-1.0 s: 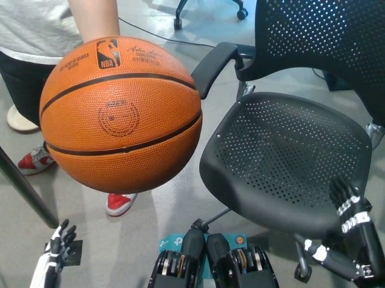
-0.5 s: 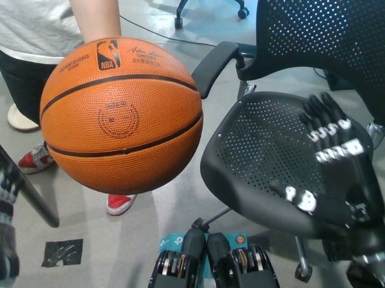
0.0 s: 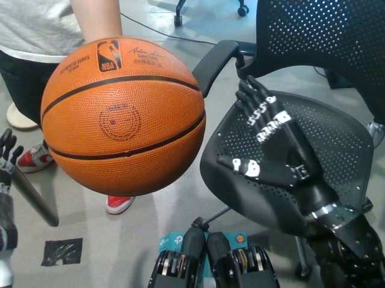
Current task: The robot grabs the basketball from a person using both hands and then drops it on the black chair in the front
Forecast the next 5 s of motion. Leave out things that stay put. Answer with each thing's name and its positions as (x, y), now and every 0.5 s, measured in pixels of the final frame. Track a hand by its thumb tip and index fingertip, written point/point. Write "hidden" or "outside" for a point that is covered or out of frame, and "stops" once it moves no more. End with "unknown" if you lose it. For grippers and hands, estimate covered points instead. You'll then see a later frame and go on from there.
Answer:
orange basketball: (123, 116) (121, 118) (124, 118) (123, 119) (122, 110) (120, 107) (125, 105) (137, 97) (152, 83) (181, 49) (242, 27)
left robot hand: (0, 163)/(9, 129) (0, 157)/(10, 102) (9, 149)/(24, 98) (13, 148)/(27, 98) (14, 145)/(27, 95) (25, 127)/(30, 86) (48, 101)/(45, 73) (72, 84)/(64, 58) (89, 69)/(77, 43) (121, 28)/(102, 6) (189, 0)/(162, 0)
right robot hand: (218, 159)/(250, 76) (194, 149)/(221, 65) (202, 146)/(226, 59) (193, 138)/(214, 58) (190, 120)/(203, 50) (182, 110)/(193, 62) (180, 113)/(197, 71) (188, 109)/(209, 69) (204, 92)/(224, 54) (237, 51)/(259, 17) (297, 17)/(322, 2)
person's hand: (78, 131)/(99, 170) (76, 131)/(97, 170) (78, 131)/(99, 170) (79, 132)/(100, 171) (81, 125)/(101, 164) (77, 121)/(97, 160) (82, 117)/(102, 156) (94, 106)/(113, 146) (105, 104)/(124, 138) (106, 122)/(120, 136) (63, 120)/(65, 132)

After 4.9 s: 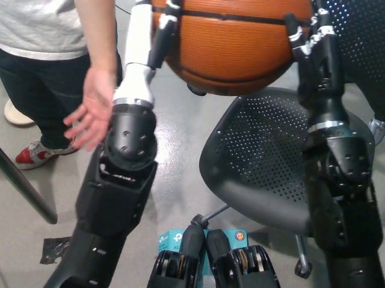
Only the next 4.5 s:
orange basketball: (233, 24) (276, 38) (301, 60) (292, 92) (290, 102) (300, 152) (314, 106) (297, 108) (306, 103) (320, 119)
left robot hand: (178, 0)/(150, 0) (234, 1)/(209, 0) (269, 20)/(243, 22) (264, 51)/(240, 59) (260, 67)/(239, 75) (276, 65)/(257, 74) (245, 56)/(234, 52) (222, 56)/(216, 52) (156, 139)/(155, 128) (88, 213)/(94, 193)
right robot hand: (289, 15)/(315, 0) (328, 22)/(349, 12) (352, 46)/(370, 45) (339, 75)/(356, 81) (333, 81)/(356, 85) (372, 41)/(384, 42) outside outside (326, 168)/(373, 129) (289, 241)/(325, 188)
person's hand: (64, 122)/(65, 136) (56, 112)/(63, 116) (60, 110)/(64, 113) (59, 110)/(65, 112) (57, 106)/(66, 115) (57, 104)/(67, 113) (55, 95)/(69, 109) (55, 70)/(72, 93) (49, 71)/(63, 90) (42, 73)/(53, 91)

